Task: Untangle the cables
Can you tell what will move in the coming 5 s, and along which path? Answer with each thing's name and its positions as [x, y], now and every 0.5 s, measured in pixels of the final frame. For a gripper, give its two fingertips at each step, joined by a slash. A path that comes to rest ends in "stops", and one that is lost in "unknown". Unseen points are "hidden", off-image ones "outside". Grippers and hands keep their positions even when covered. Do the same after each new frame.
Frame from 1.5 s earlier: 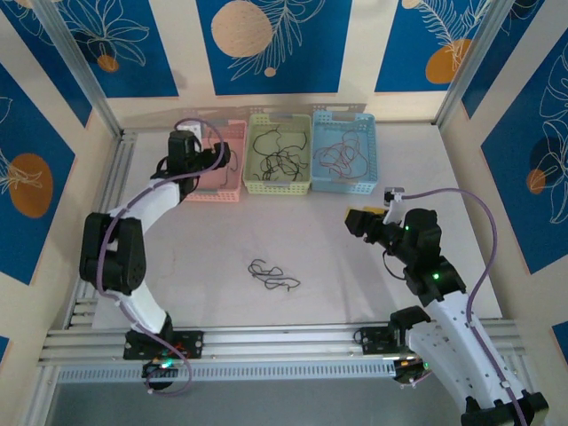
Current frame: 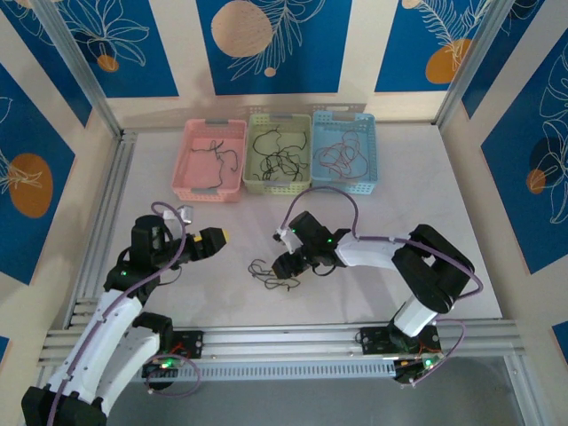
black cable: [264, 270] [259, 265] [254, 261] [251, 259] [252, 259] [252, 260] [255, 242] [263, 225] [268, 222] [270, 235] [269, 239]
robot's left gripper: [212, 240]/[227, 235] [214, 241]/[229, 236] [221, 230]/[233, 227] [245, 245]/[259, 249] [250, 249]/[255, 251] [253, 249]/[256, 250] [242, 220]/[243, 220] [249, 214]/[249, 214] [246, 208]/[246, 208] [254, 224]/[254, 224] [254, 225]/[255, 226]
robot's right gripper: [275, 271]/[283, 266] [274, 267]/[275, 266] [272, 249]/[272, 248] [270, 258]/[270, 257] [271, 258]/[271, 258] [271, 257]/[271, 257] [272, 242]/[272, 242] [286, 235]/[287, 235] [295, 237]/[310, 232] [287, 225]/[298, 208] [269, 235]/[275, 224]

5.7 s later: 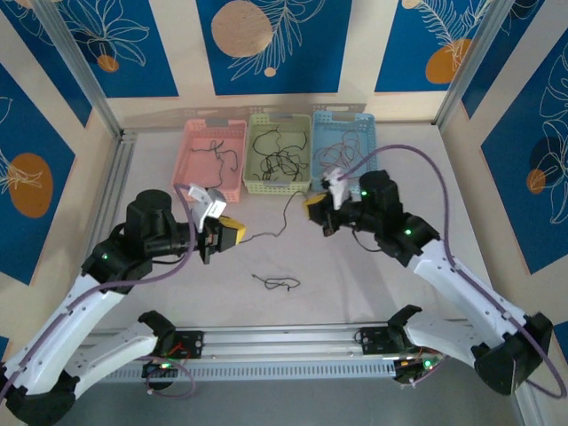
black cable: [278, 217] [283, 195] [284, 130] [280, 141] [277, 153] [275, 158] stops
black cable: [279, 283] [279, 283] [279, 283] [279, 283] [279, 283] [279, 283] [278, 276] [278, 248] [284, 154] [279, 168] [279, 169]
robot's left gripper: [244, 228]/[244, 229] [239, 213]/[255, 230] [191, 207]/[224, 220] [193, 222]/[225, 234] [203, 229]/[232, 239] [199, 236]/[228, 245] [194, 238]/[224, 248] [194, 238]/[223, 247] [193, 238]/[223, 247] [191, 233]/[223, 239] [167, 225]/[202, 227]
robot's right gripper: [304, 205]/[305, 204] [308, 187]/[308, 186] [318, 134]/[318, 134] [306, 145]/[307, 145] [294, 164]/[308, 168] [267, 260]/[279, 250] [256, 285]/[264, 274] [255, 240]/[256, 240] [275, 133]/[275, 133] [261, 141]/[281, 143] [345, 183]/[369, 182]

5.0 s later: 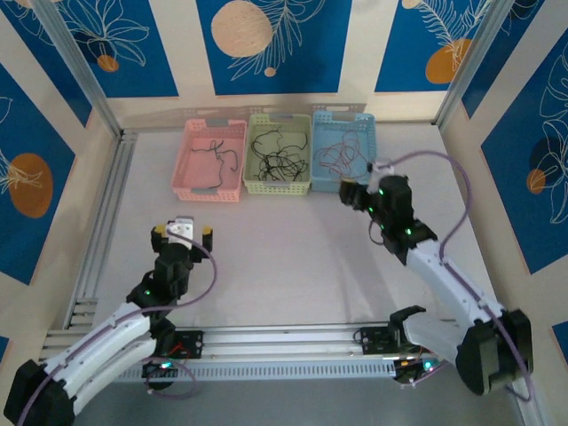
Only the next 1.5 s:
robot's left gripper: [167, 225]/[202, 227] [163, 214]/[195, 216] [164, 199]/[196, 200] [169, 200]/[200, 202]
robot's right gripper: [344, 182]/[367, 181] [377, 208]/[397, 212] [365, 198]/[392, 200] [363, 199]/[393, 200]

